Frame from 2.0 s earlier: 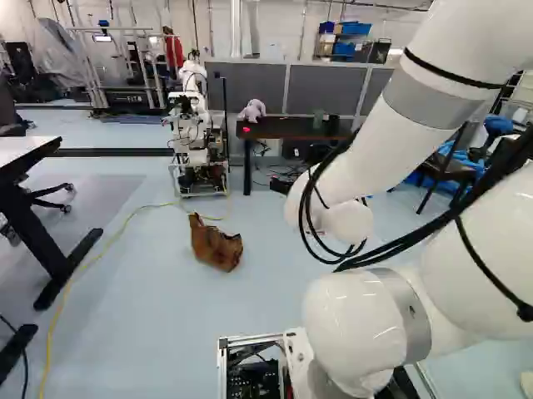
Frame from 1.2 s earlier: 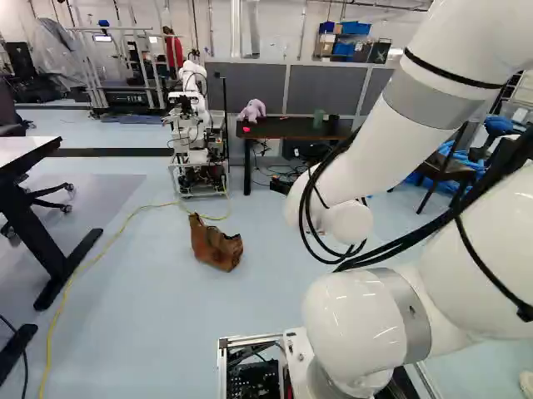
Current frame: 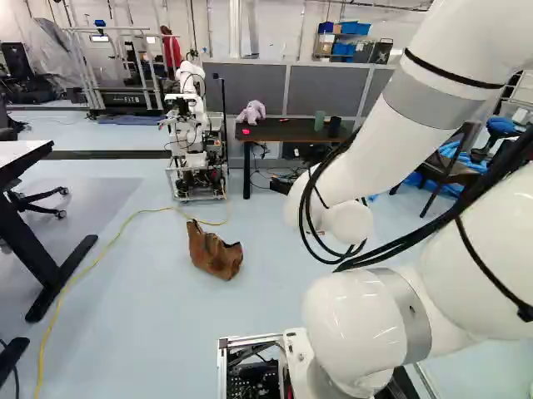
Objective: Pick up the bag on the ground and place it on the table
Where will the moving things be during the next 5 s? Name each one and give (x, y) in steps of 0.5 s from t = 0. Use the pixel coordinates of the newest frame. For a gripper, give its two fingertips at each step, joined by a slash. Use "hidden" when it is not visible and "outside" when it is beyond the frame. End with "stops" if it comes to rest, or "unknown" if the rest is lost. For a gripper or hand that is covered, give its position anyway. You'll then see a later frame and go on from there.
brown paper bag: (214, 252) (225, 254) (241, 257) (256, 259) (263, 262) stops
robot's right gripper: (276, 179)/(312, 178) (276, 179)/(312, 178) (276, 179)/(312, 178) (276, 179)/(312, 178) (274, 178)/(310, 176) (271, 177)/(305, 175) (266, 176)/(299, 172) (261, 182)/(291, 177) (258, 190)/(285, 183) (256, 199)/(281, 191) (257, 210)/(280, 200)

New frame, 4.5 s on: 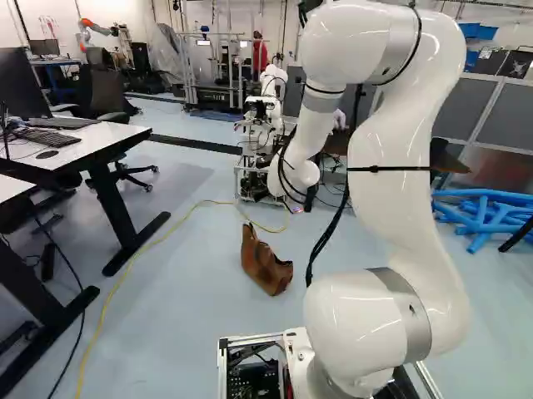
robot's right gripper: (256, 199)/(281, 191) (257, 210)/(280, 200) (259, 221)/(282, 210) (260, 229)/(280, 214) (260, 234)/(279, 219) (259, 239)/(277, 224) (257, 244)/(274, 230) (256, 249)/(273, 234) (257, 255)/(273, 240) (255, 258)/(272, 243) (255, 261)/(271, 246)

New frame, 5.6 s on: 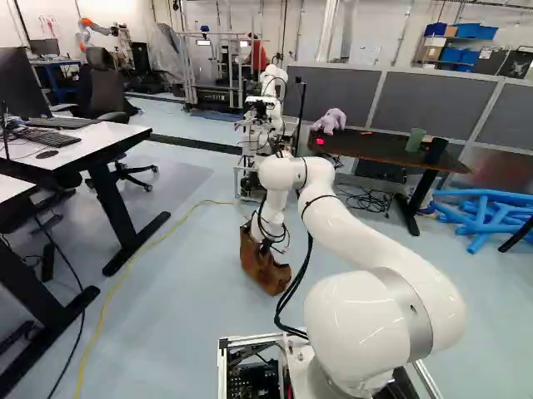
brown paper bag: (264, 263) (263, 263) (264, 263) (267, 263) (270, 264) (274, 267) (277, 268) (277, 268) (277, 266) (277, 262) (277, 257)
robot's right gripper: (260, 258)/(265, 253) (262, 256)/(263, 255) (263, 254)/(264, 253) (265, 254)/(266, 254) (269, 254)/(269, 254) (272, 255)/(273, 255) (273, 254)/(274, 253) (274, 252)/(274, 252) (274, 249)/(275, 249) (275, 246)/(276, 246) (276, 241)/(277, 241)

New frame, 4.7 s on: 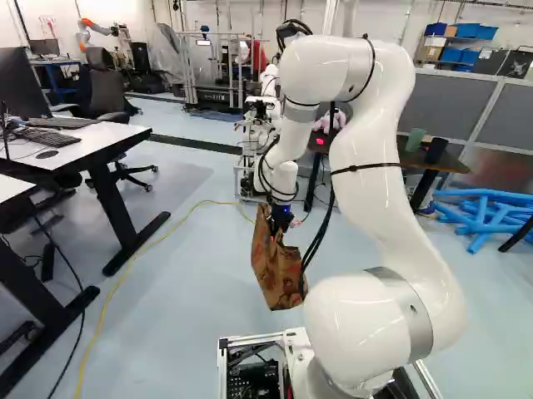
brown paper bag: (277, 261) (277, 254) (277, 246) (278, 241) (279, 236) (281, 231) (281, 224) (282, 217) (283, 209) (284, 202) (285, 197)
robot's right gripper: (275, 245)/(276, 244) (276, 238)/(277, 238) (276, 230)/(277, 230) (277, 224)/(278, 224) (278, 219)/(279, 219) (278, 213)/(280, 213) (279, 206)/(280, 206) (280, 197)/(281, 197) (281, 190)/(282, 190) (281, 182)/(282, 182) (282, 176)/(284, 176)

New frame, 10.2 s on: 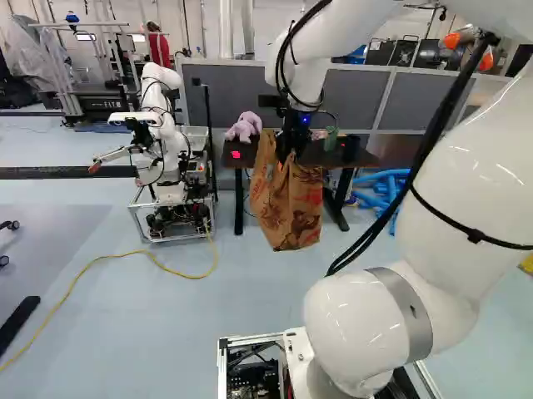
brown paper bag: (286, 195) (285, 195) (286, 195) (286, 195) (286, 195) (286, 190) (286, 181) (288, 175) stops
robot's right gripper: (283, 176)/(284, 176) (283, 176)/(284, 176) (283, 176)/(284, 176) (283, 176)/(284, 176) (283, 176)/(284, 176) (282, 173)/(284, 172) (283, 162)/(284, 162) (285, 155)/(286, 155) stops

